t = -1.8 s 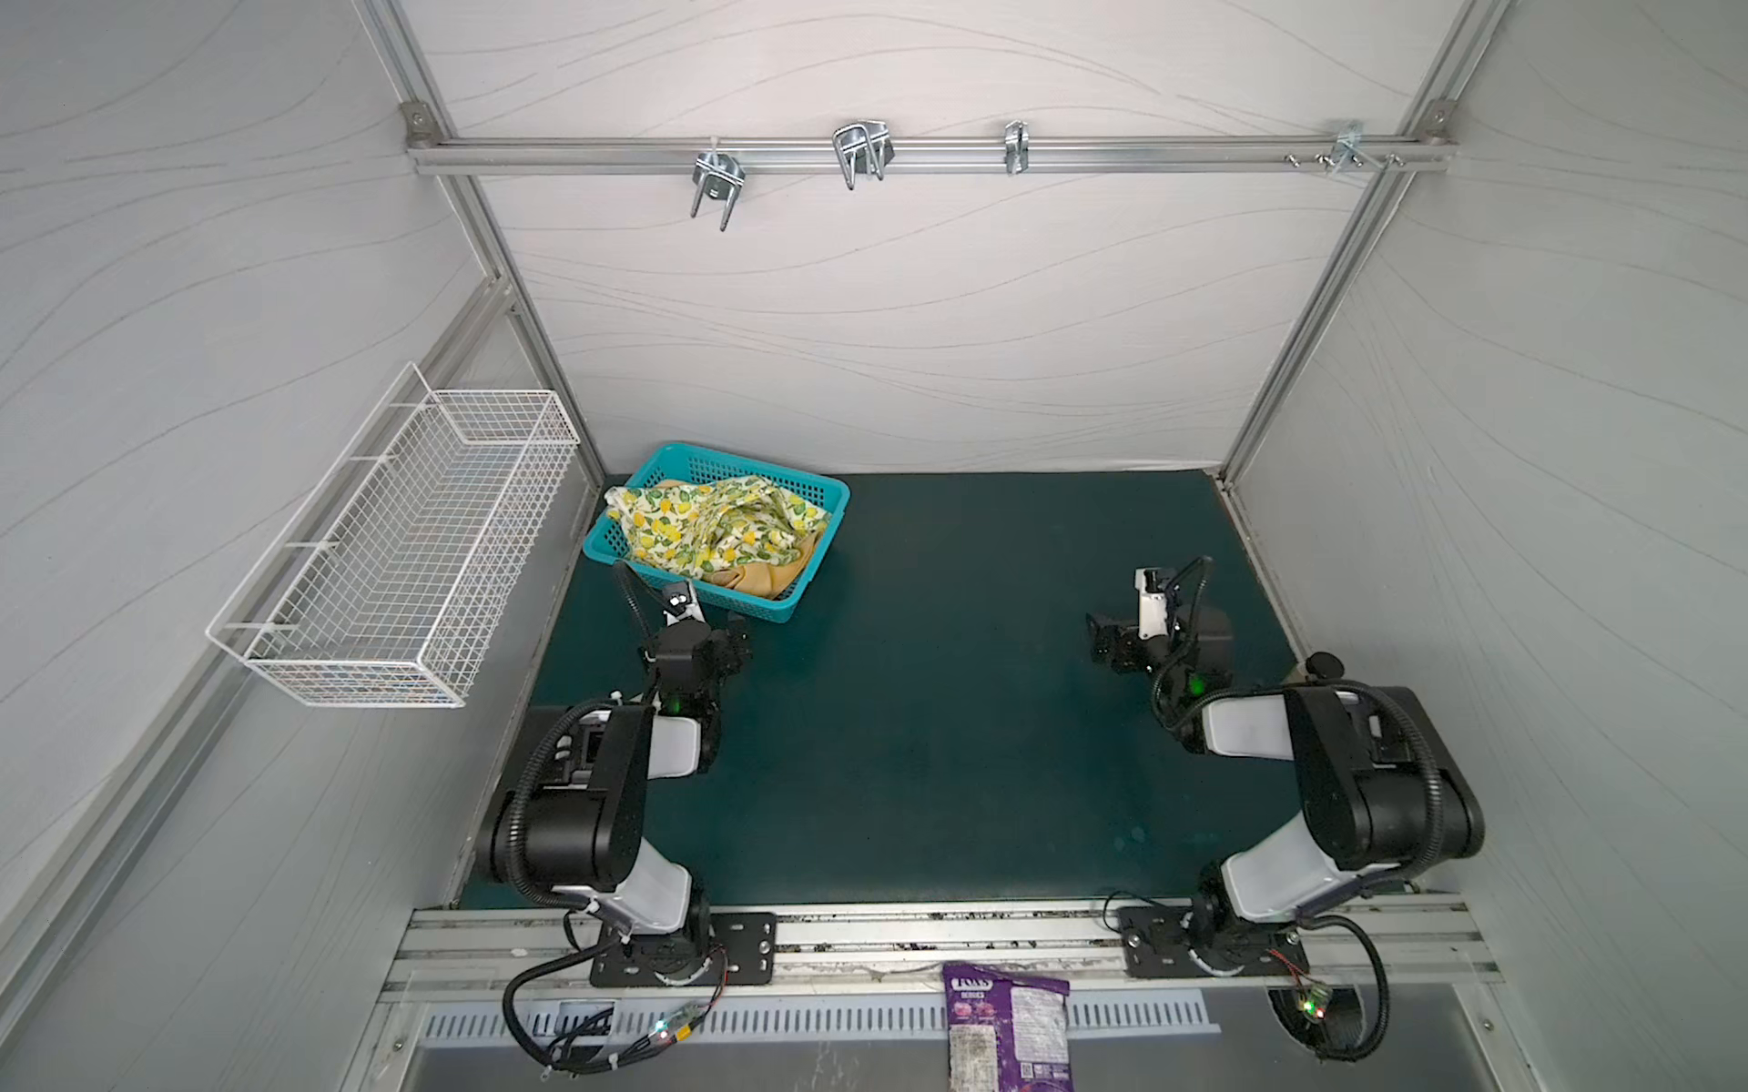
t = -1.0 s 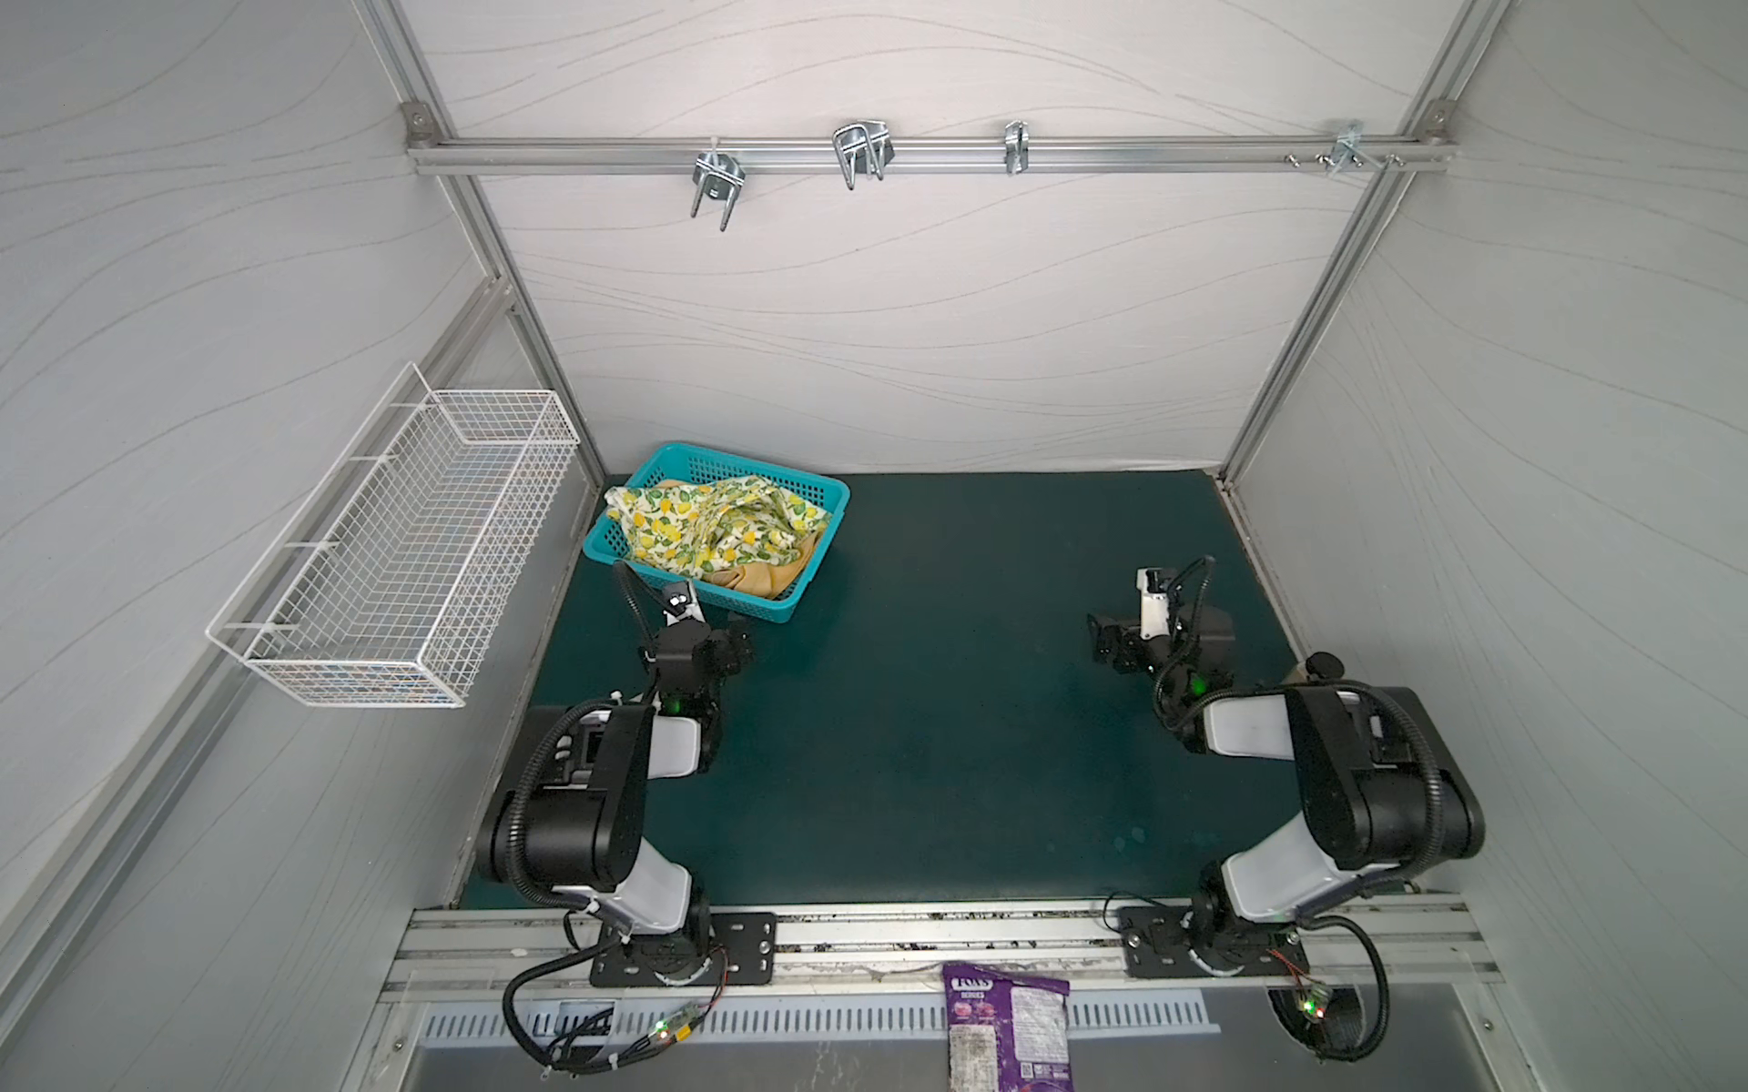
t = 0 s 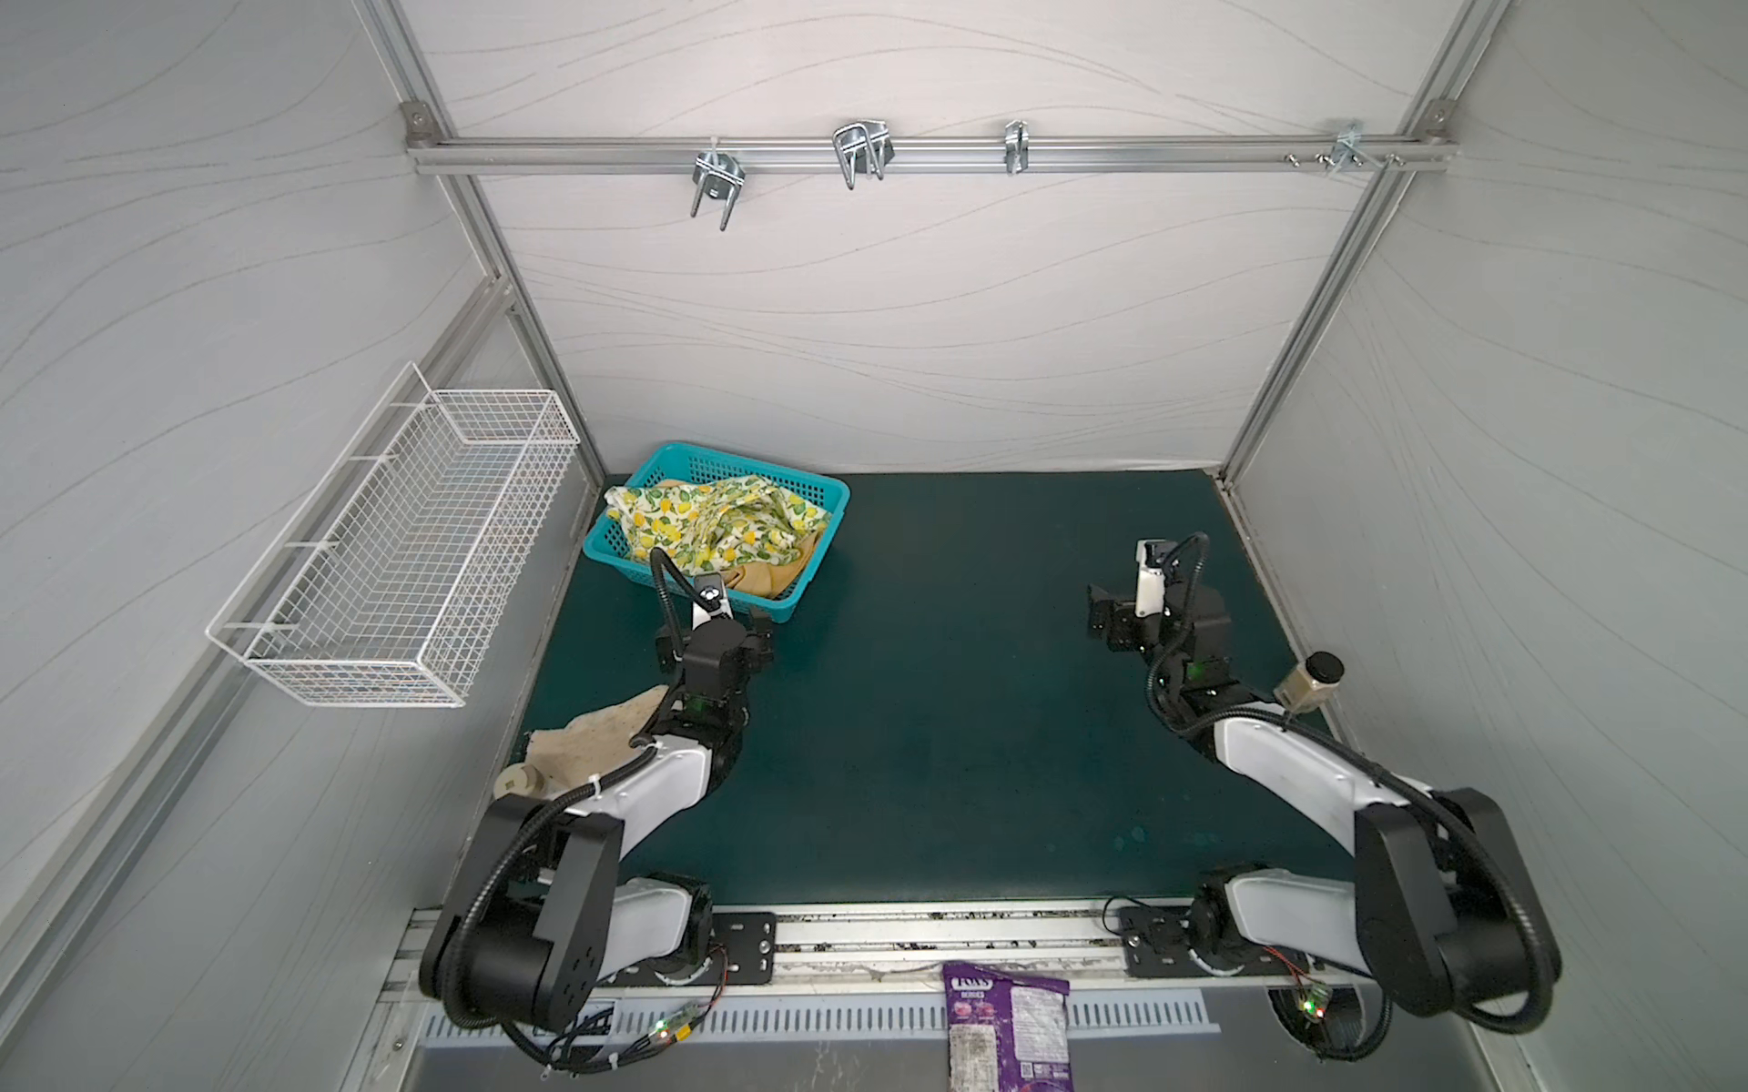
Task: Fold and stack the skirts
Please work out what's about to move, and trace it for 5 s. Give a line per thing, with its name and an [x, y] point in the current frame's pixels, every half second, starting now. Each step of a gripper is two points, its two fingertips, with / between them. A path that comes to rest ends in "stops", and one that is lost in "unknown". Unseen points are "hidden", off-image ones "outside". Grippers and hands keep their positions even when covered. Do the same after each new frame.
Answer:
lemon print skirt: [718, 527] [718, 527] [718, 527] [718, 527] [718, 527] [718, 527] [720, 527] [736, 534] [779, 545] [840, 578] [874, 594]
robot's left gripper: [678, 619]/[747, 611] [711, 589]/[783, 583] [725, 526]/[794, 516] [694, 550]/[753, 537] [682, 550]/[738, 537] [693, 534]/[727, 526] [715, 529]/[715, 529] [737, 473]/[737, 473] [804, 447]/[804, 447] [893, 471]/[893, 471] [985, 545]/[985, 545]
robot's right gripper: [1097, 587]/[1165, 585] [1088, 571]/[1151, 577] [1070, 562]/[1125, 572] [1065, 570]/[1115, 583] [1057, 582]/[1107, 595] [1049, 591]/[1097, 603] [1046, 601]/[1094, 614] [1044, 600]/[1092, 610] [1050, 597]/[1099, 604] [1077, 593]/[1129, 600] [1089, 604]/[1141, 604]

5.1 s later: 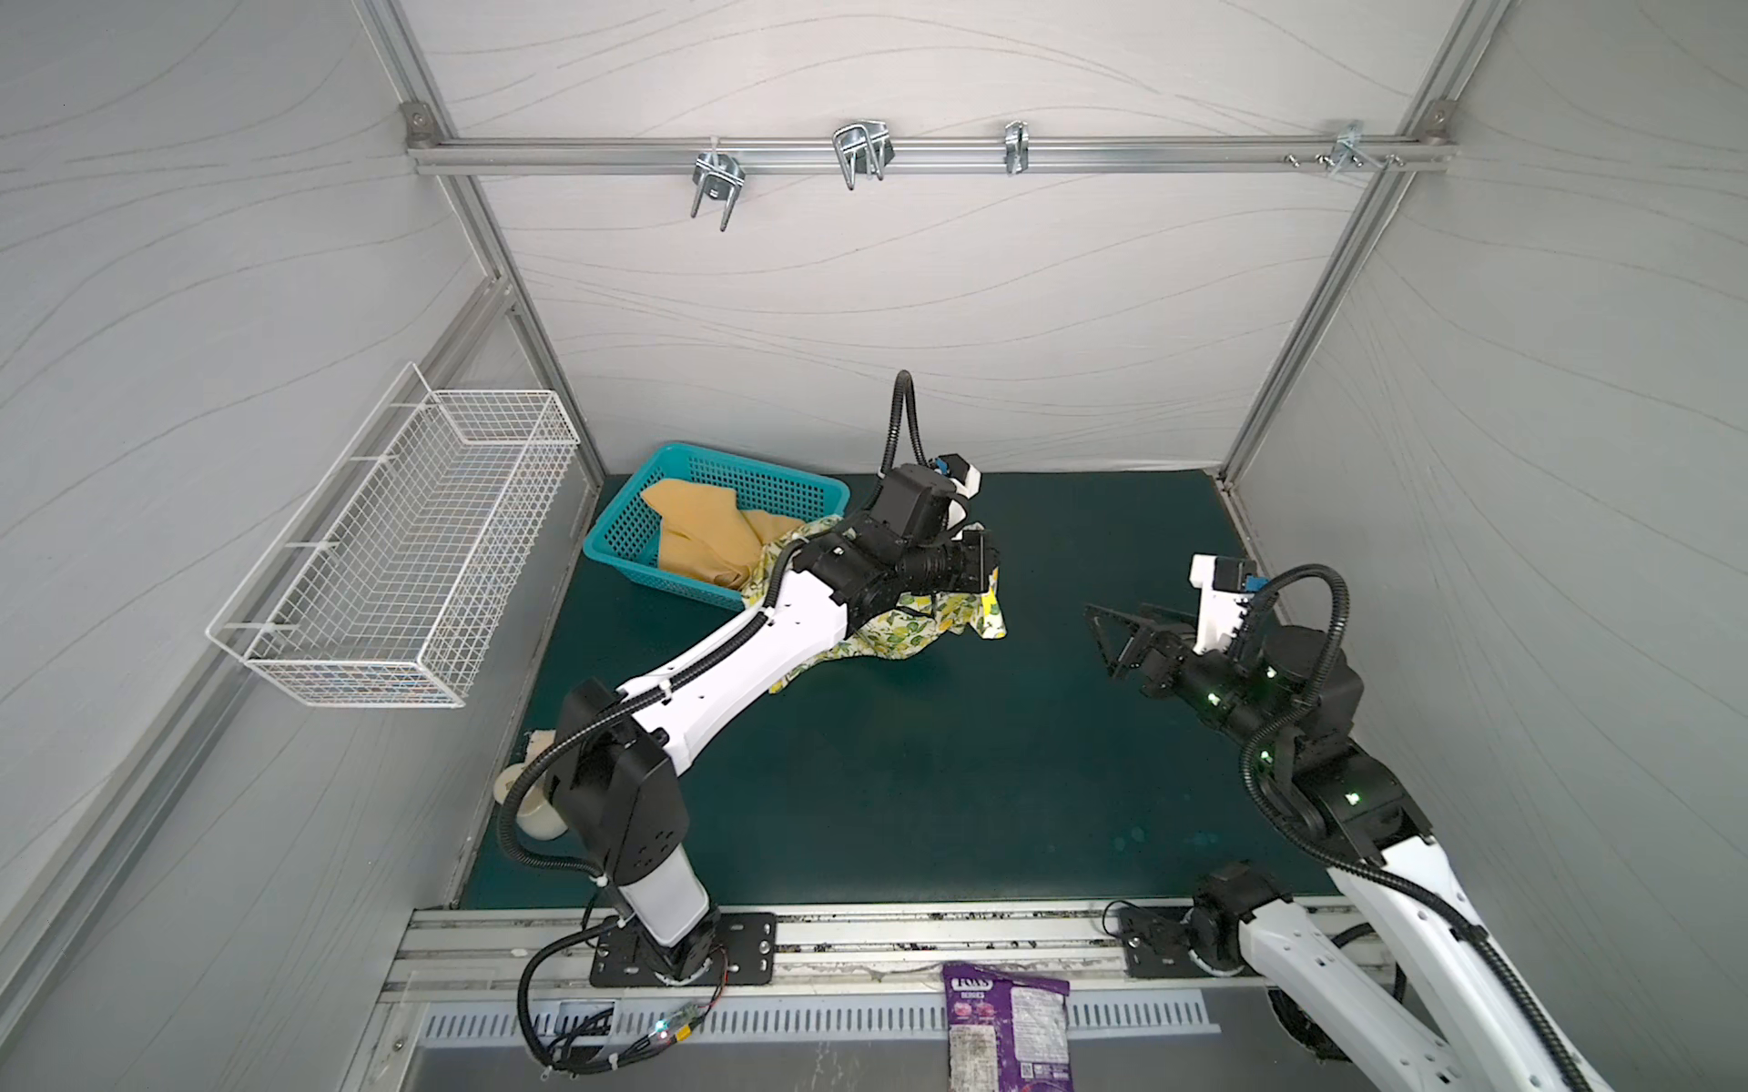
lemon print skirt: [879, 595] [978, 642] [1084, 691] [1089, 682] [1090, 680] [1084, 677] [1067, 669] [1007, 656] [963, 646] stops
robot's left gripper: [997, 557]/[997, 557] [1105, 572]/[1105, 572] [1052, 636]/[1115, 643] [955, 695]/[1018, 701] [961, 730]/[1015, 733] [990, 734]/[1008, 735] [975, 686]/[975, 686] [930, 561]/[931, 561] [907, 574]/[911, 574] [898, 619]/[940, 613] [916, 645]/[958, 638]
robot's right gripper: [1090, 608]/[1143, 607] [1167, 618]/[1230, 630] [1178, 623]/[1248, 642] [1127, 610]/[1195, 629] [1130, 606]/[1190, 631] [1124, 608]/[1183, 631] [1118, 607]/[1175, 630] [1099, 608]/[1152, 632] [1054, 606]/[1102, 629] [1028, 613]/[1073, 636] [1036, 619]/[1080, 646]

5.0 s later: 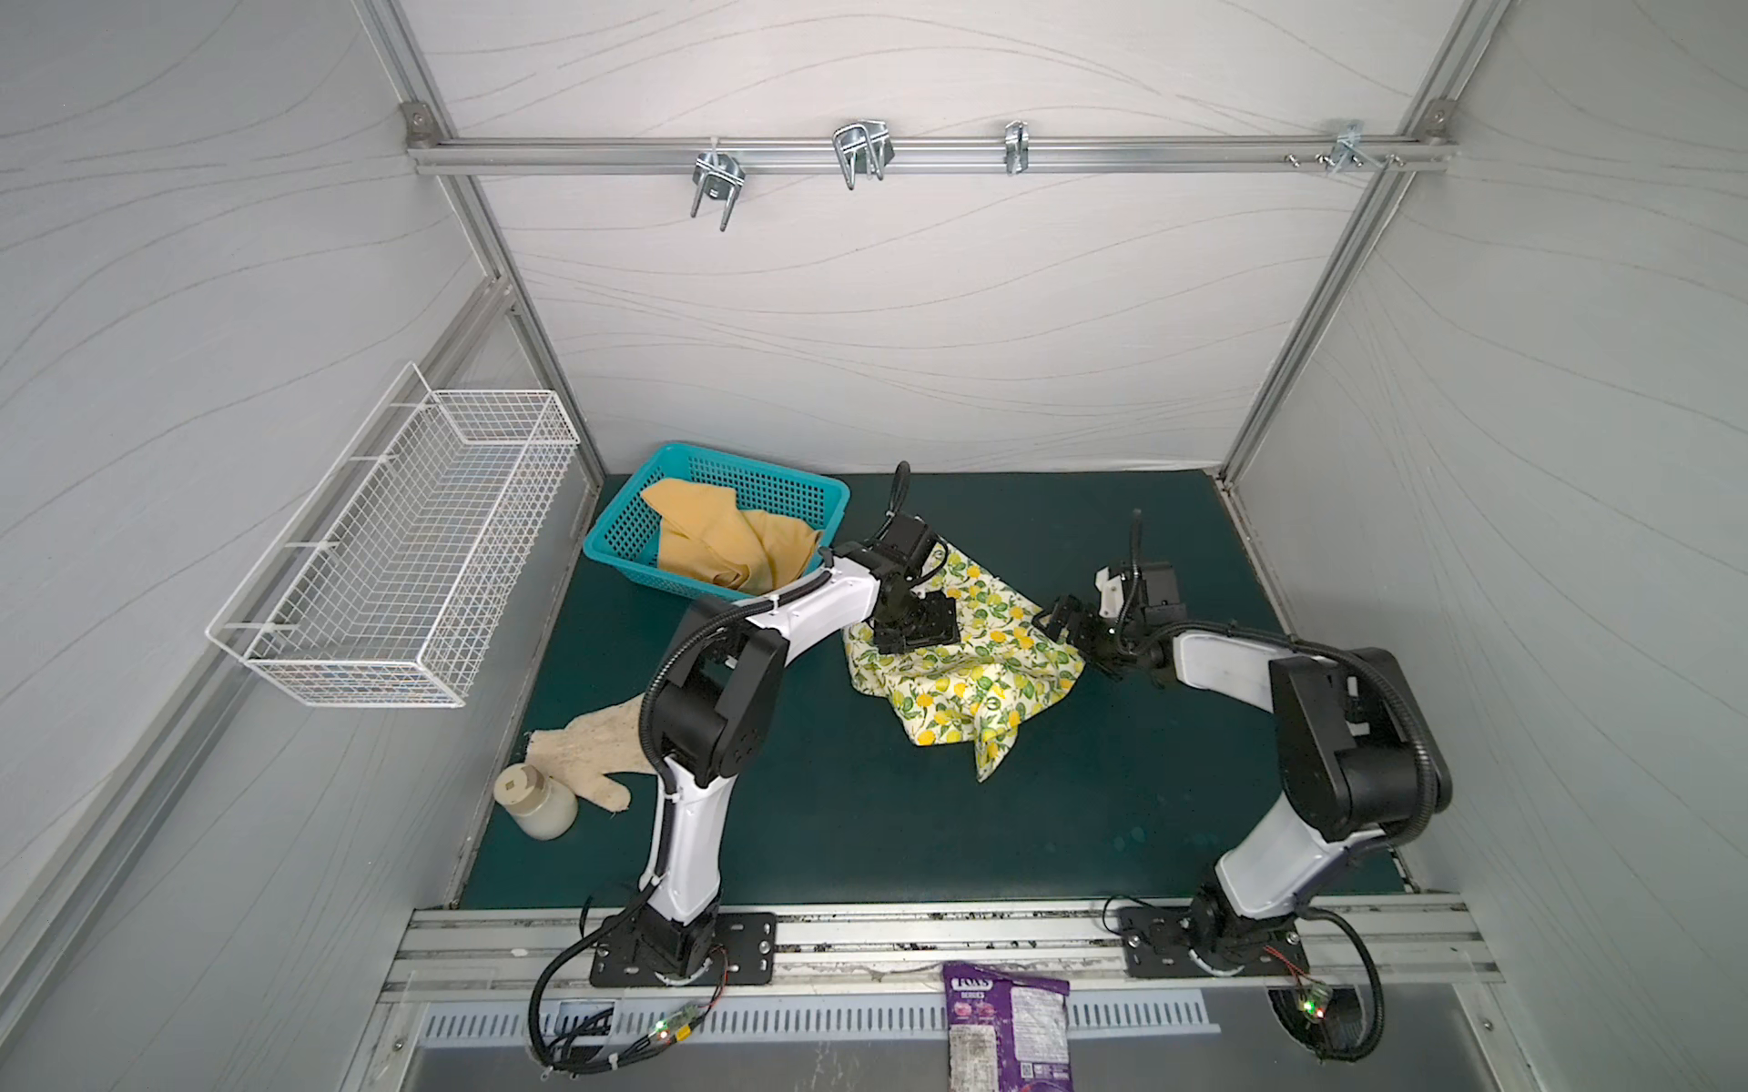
robot's left gripper: [916, 645]/[958, 639] [941, 616]/[982, 615] [990, 600]/[1042, 601] [932, 565]/[995, 558] [873, 689]/[934, 676] [883, 693]/[930, 681] [918, 641]/[925, 640] [949, 543]/[961, 544] [895, 618]/[959, 622] [898, 744]/[960, 726] [925, 762]/[971, 726]
robot's right gripper: [1039, 620]/[1083, 648] [1065, 647]/[1109, 682] [1079, 642]/[1124, 673] [1048, 624]/[1094, 648] [1031, 621]/[1075, 645] [1025, 626]/[1069, 650] [1024, 635]/[1068, 660] [995, 659]/[1036, 684] [1010, 673]/[1055, 702] [1020, 634]/[1067, 659] [1018, 642]/[1064, 668]

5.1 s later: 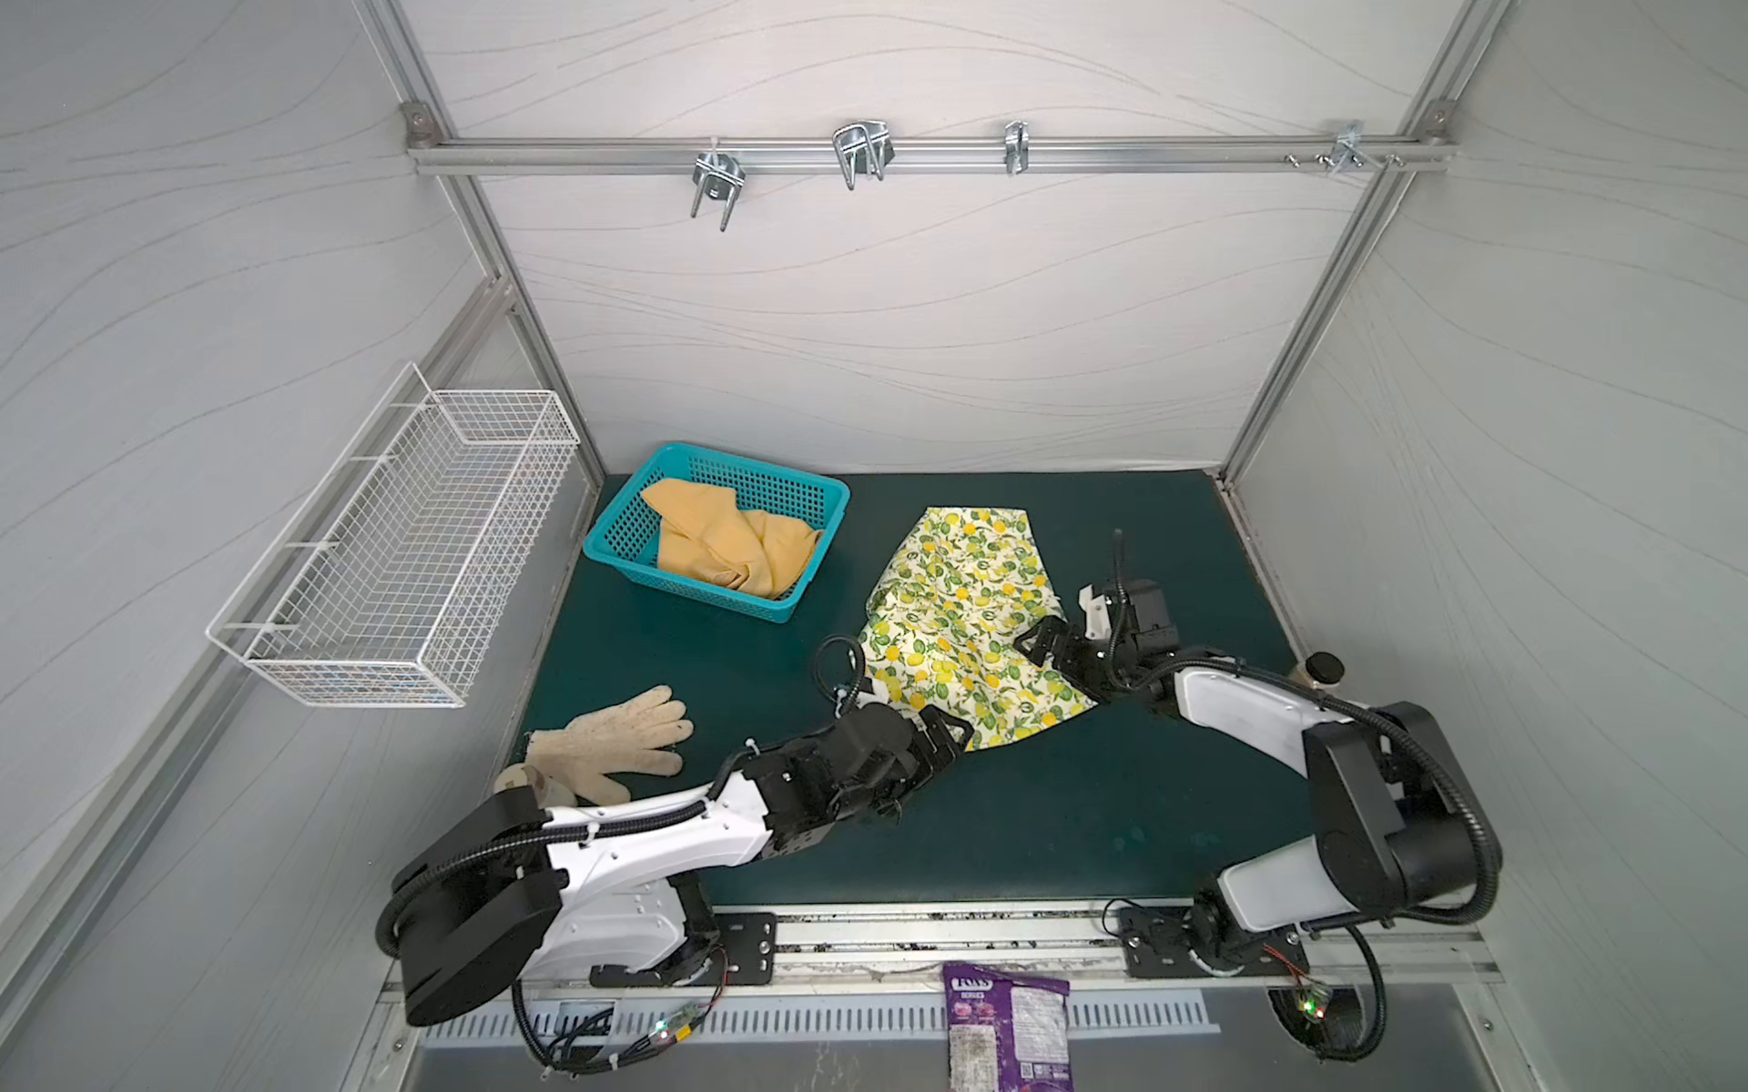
robot's left gripper: [926, 766]/[970, 728] [936, 761]/[965, 720] [921, 759]/[939, 724] [899, 748]/[909, 726] [883, 733]/[887, 723] [871, 730]/[871, 729] [878, 707]/[878, 707] [870, 647]/[870, 647] [897, 590]/[897, 590] [896, 559]/[896, 559] [887, 553]/[887, 553]
robot's right gripper: [1018, 642]/[1063, 668] [1016, 642]/[1061, 669] [1016, 646]/[1061, 672] [1016, 649]/[1060, 675] [1012, 650]/[1055, 676] [1010, 647]/[1051, 673] [1010, 648]/[1052, 674] [988, 648]/[1038, 648] [956, 736]/[1012, 702] [956, 710]/[1014, 679] [985, 700]/[1009, 688]

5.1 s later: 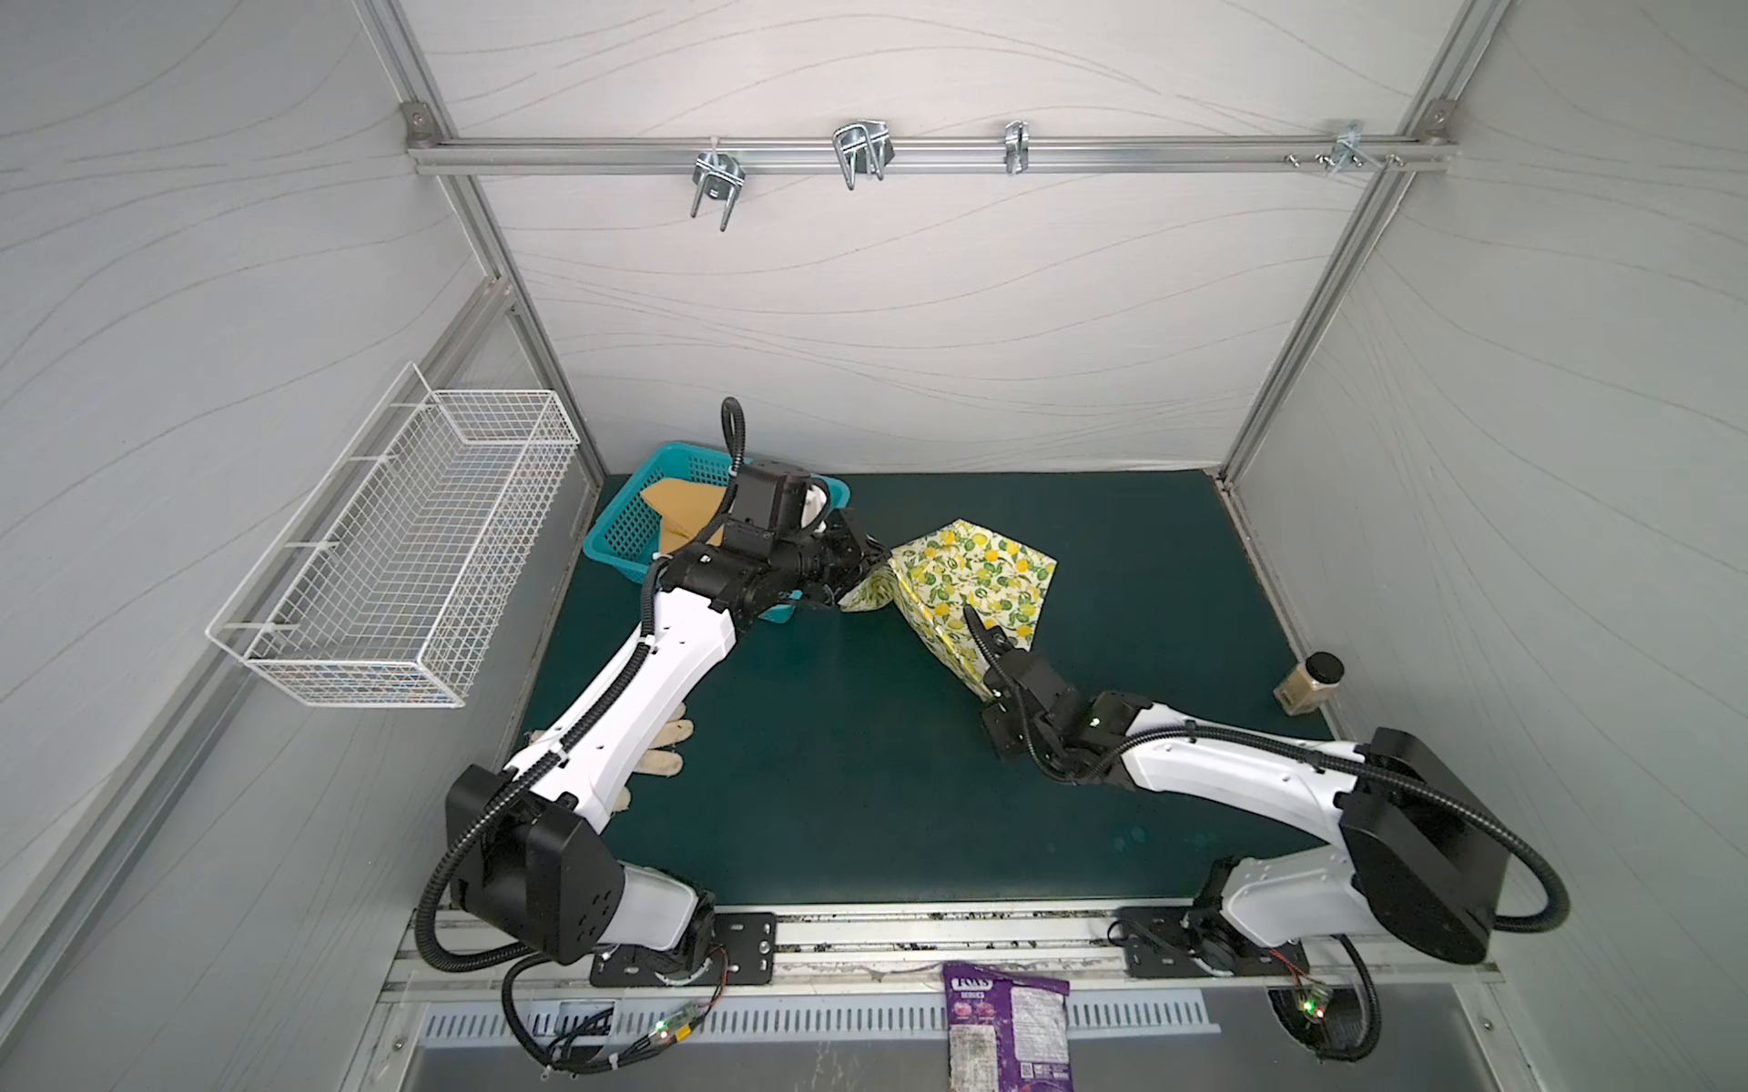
lemon print skirt: [967, 595] [974, 562] [981, 529] [977, 563] [966, 640] [953, 675] [938, 680] [924, 686] [927, 682] [941, 674] [948, 672]
robot's left gripper: [885, 552]/[885, 552] [874, 520]/[874, 520] [912, 396]/[912, 396] [896, 449]/[896, 449] [828, 638]/[828, 638] [771, 676]/[771, 676] [740, 684]/[740, 684] [804, 632]/[804, 632] [862, 568]/[862, 568] [909, 552]/[909, 552] [929, 545]/[929, 544]
robot's right gripper: [988, 704]/[1006, 695] [1006, 677]/[1008, 676] [1083, 528]/[1086, 528] [1101, 517]/[1105, 516] [1035, 736]/[1039, 735] [966, 800]/[969, 799] [928, 816]/[932, 814] [978, 780]/[982, 778] [1023, 727]/[1028, 727] [1043, 711]/[1049, 712] [1055, 702]/[1060, 703]

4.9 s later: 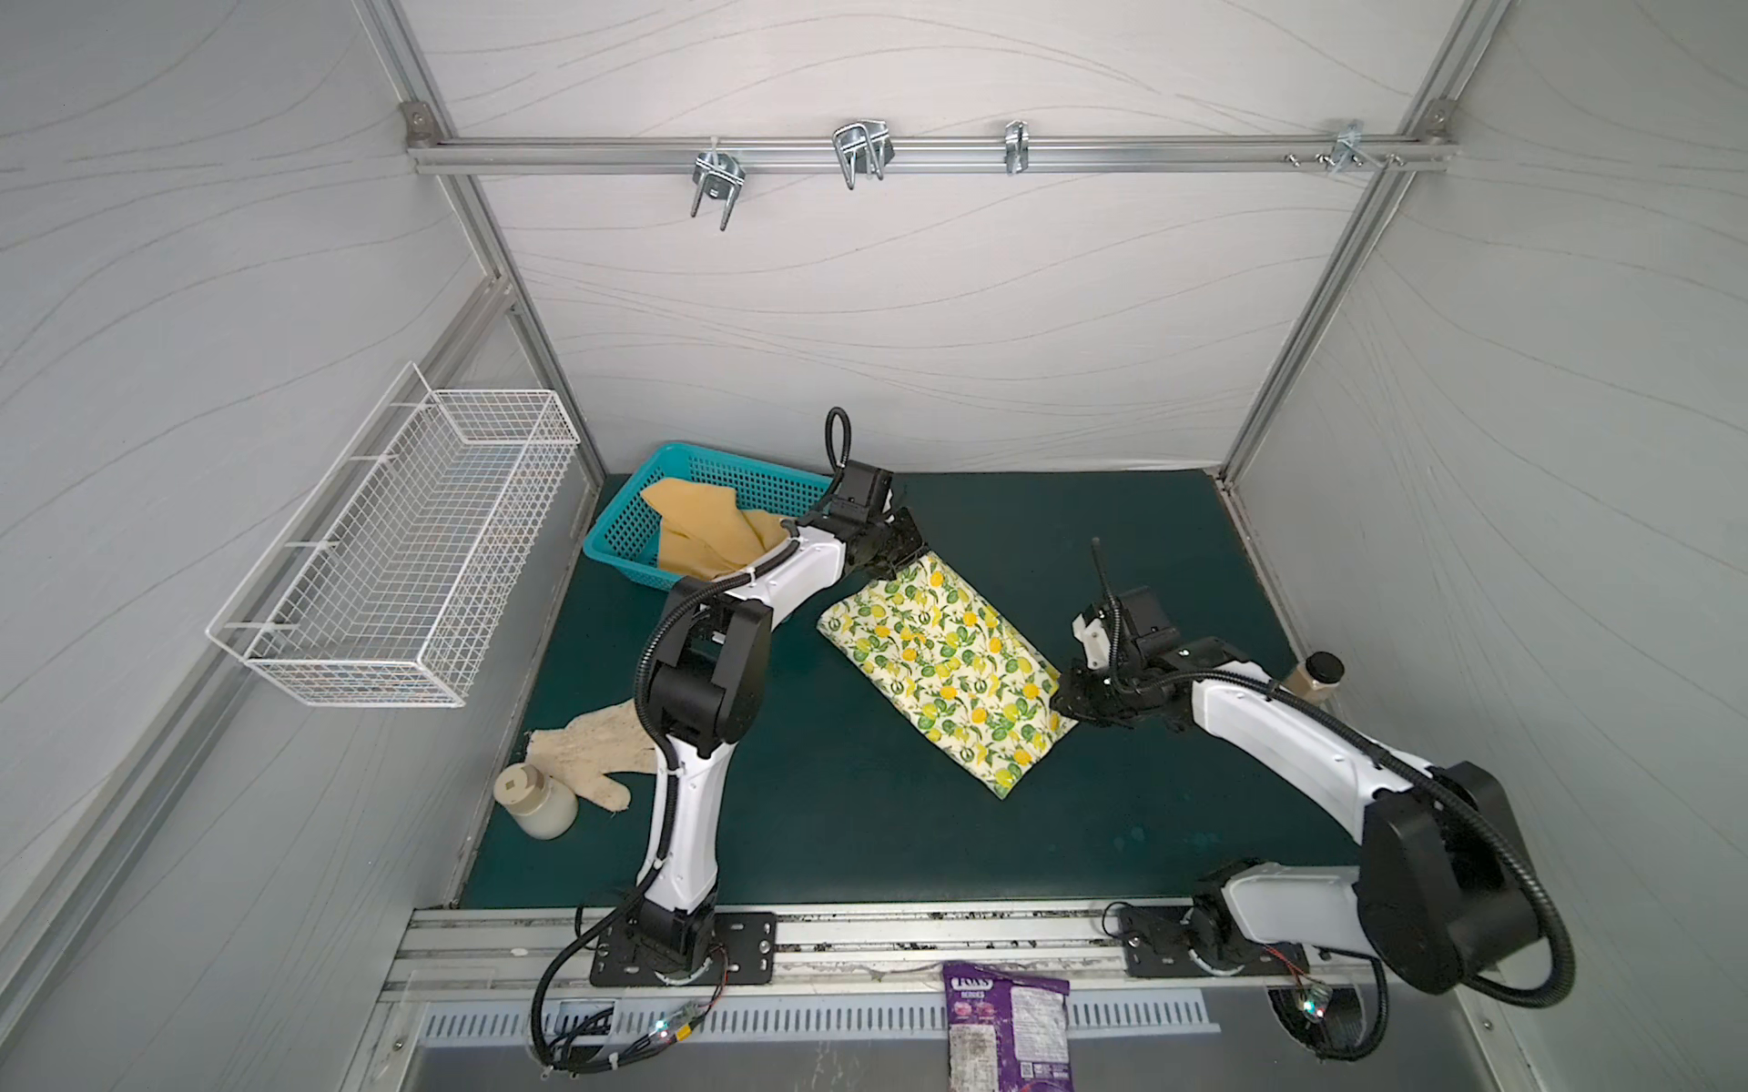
robot's left gripper: [926, 547]/[926, 547] [929, 557]/[929, 557] [927, 555]/[927, 555] [910, 573]/[935, 556] [904, 575]/[931, 556] [898, 588]/[927, 569] [885, 605]/[932, 576] [873, 635]/[922, 609] [871, 641]/[919, 615] [864, 647]/[909, 618] [872, 701]/[916, 669]
robot's right gripper: [1053, 702]/[1058, 703] [1057, 696]/[1062, 697] [1058, 692]/[1062, 693] [1060, 699]/[1065, 700] [1063, 695]/[1068, 696] [1067, 682]/[1074, 684] [1052, 659]/[1102, 671] [1025, 681]/[1082, 694] [1016, 689]/[1072, 701] [1024, 670]/[1078, 685] [1018, 636]/[1073, 647]

